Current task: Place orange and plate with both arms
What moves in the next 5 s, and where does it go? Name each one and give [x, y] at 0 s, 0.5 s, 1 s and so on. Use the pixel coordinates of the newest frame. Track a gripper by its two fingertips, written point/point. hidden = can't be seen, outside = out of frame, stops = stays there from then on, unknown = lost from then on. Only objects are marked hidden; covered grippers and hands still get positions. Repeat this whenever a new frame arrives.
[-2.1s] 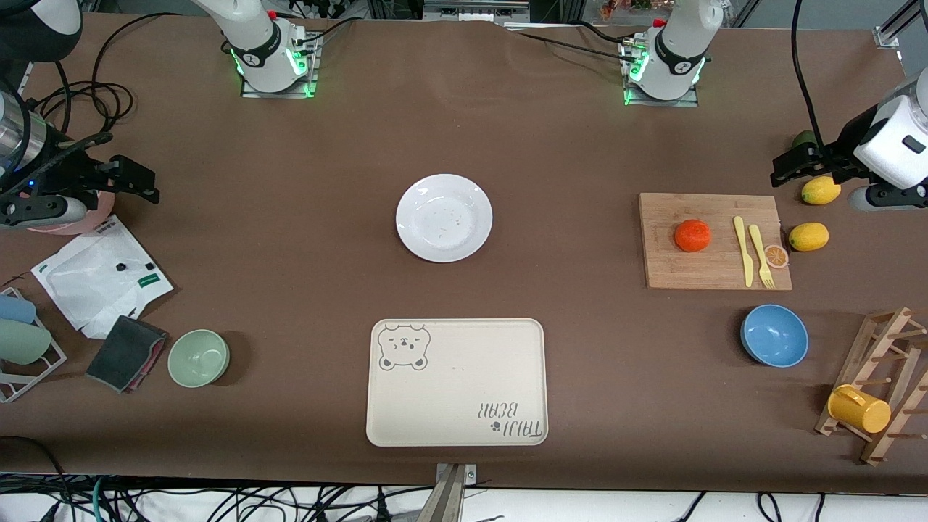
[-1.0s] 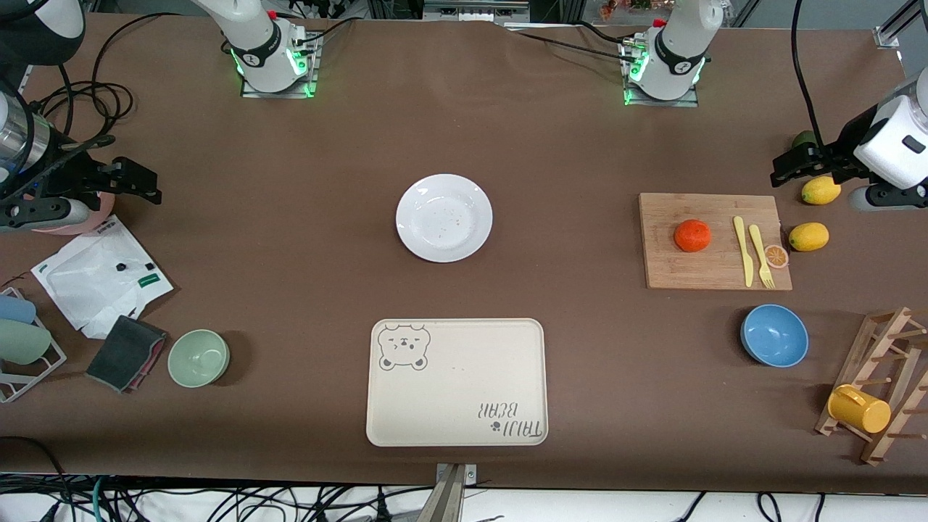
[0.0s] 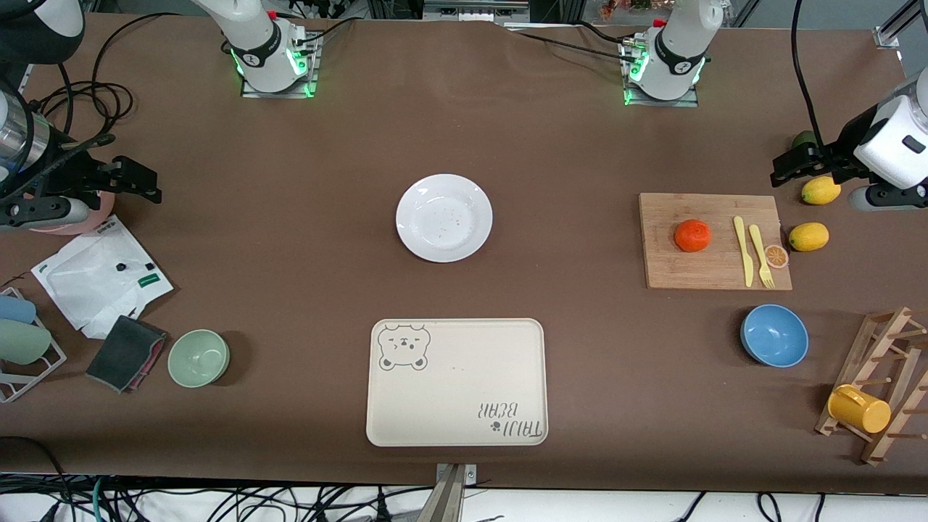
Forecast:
orange: [693, 235] [693, 235] [693, 235] [693, 235] [693, 235] [693, 235] [693, 235] [694, 235] [696, 235] [695, 236] [655, 233]
robot's left gripper: [774, 181]/[831, 178] [762, 180]/[818, 178] [720, 190]/[770, 191] [691, 237]/[736, 238] [673, 246]/[714, 248] [682, 245]/[721, 245] [679, 241]/[717, 242] [676, 235]/[713, 236] [683, 237]/[714, 237] [679, 238]/[711, 239] [595, 231]/[627, 224]

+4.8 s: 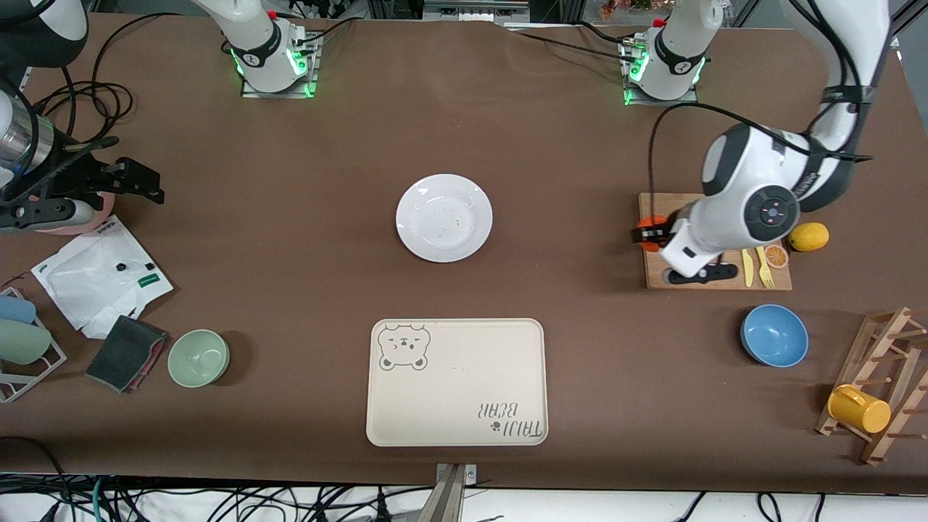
orange: [655, 233] hidden hidden [454, 213] stops
robot's left gripper: [640, 236]/[673, 233] [528, 220]/[559, 208] [452, 209]/[480, 195] [441, 217]/[471, 201] [442, 223]/[474, 205] [498, 219]/[534, 199] [594, 236]/[638, 219] [697, 207]/[750, 202] [775, 189]/[830, 194] [759, 177]/[814, 184] [748, 177]/[807, 185]
robot's right gripper: [105, 204]/[159, 198] [105, 204]/[160, 198] [105, 204]/[160, 198] [105, 204]/[160, 198] [107, 205]/[162, 198] [131, 212]/[185, 204] [199, 220]/[245, 207] [261, 228]/[299, 217] [306, 219]/[337, 209] [343, 210]/[368, 197] [363, 212]/[381, 199]

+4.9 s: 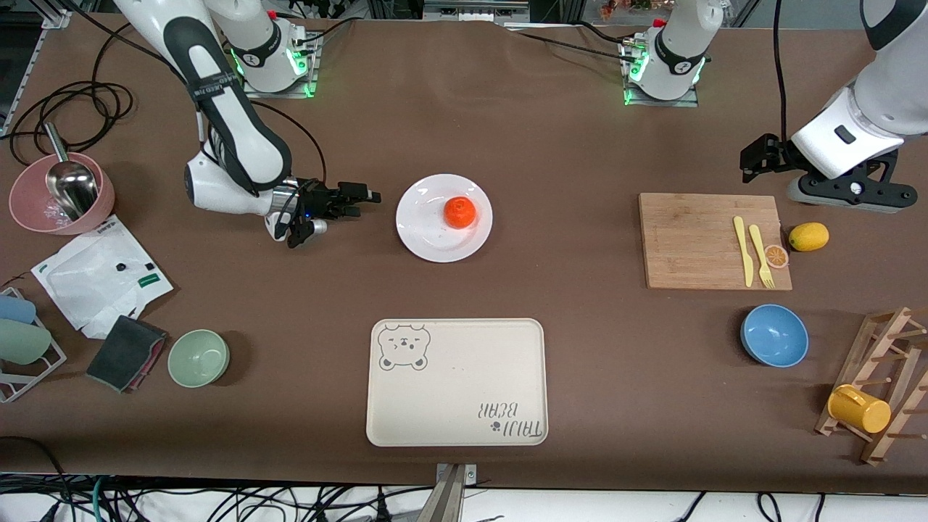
orange: [460, 212] [460, 212] [460, 212] [460, 212] [460, 212] [461, 212] [463, 212] [465, 212] [468, 222] [478, 264] [488, 311]
white plate: [444, 218] [444, 218] [444, 218] [444, 218] [444, 218] [445, 218] [448, 218] [449, 218] [451, 226] [459, 267] [468, 312]
robot's right gripper: [361, 212]/[380, 198] [381, 213]/[399, 203] [391, 214]/[408, 205] [397, 214]/[411, 206] [401, 214]/[413, 208] [408, 212]/[415, 208] [410, 211]/[414, 209] [412, 210]/[413, 210] [414, 214]/[415, 214] [423, 239]/[424, 239] [436, 288]/[437, 288]

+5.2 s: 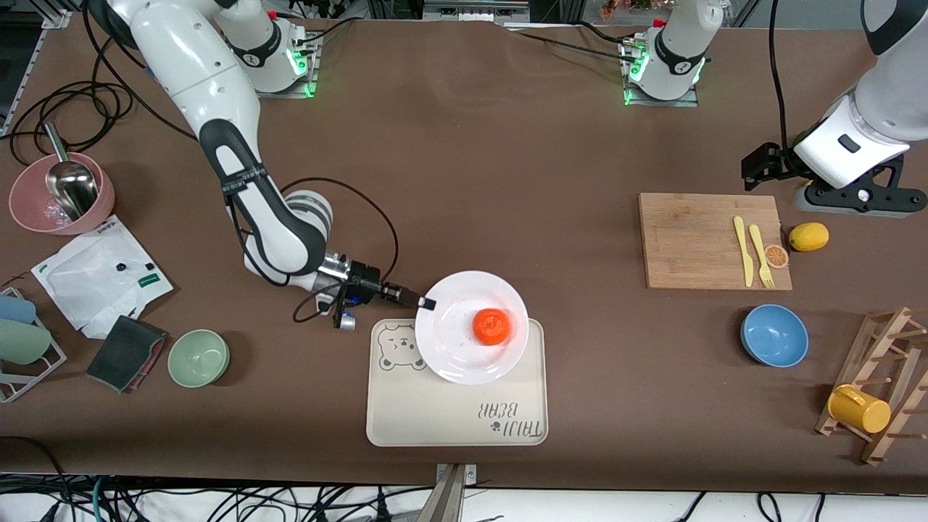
orange: [492, 326] [490, 344] [488, 363] stops
white plate: [471, 328] [469, 345] [467, 363] stops
robot's left gripper: [749, 185]/[809, 189] [749, 185]/[809, 189] [749, 185]/[810, 189] [752, 185]/[812, 189] [752, 183]/[812, 188] [752, 183]/[812, 187] [747, 177]/[807, 182] [729, 175]/[785, 181] [763, 190]/[817, 192] [768, 190]/[822, 191] [772, 191]/[826, 192]
robot's right gripper: [435, 304]/[435, 304] [423, 329]/[423, 330] [431, 342]/[432, 343] [429, 344]/[431, 345] [426, 344]/[430, 345] [415, 331]/[419, 332] [392, 313]/[399, 313] [345, 276]/[368, 270] [265, 255]/[298, 240] [193, 221]/[237, 205] [133, 190]/[186, 171]

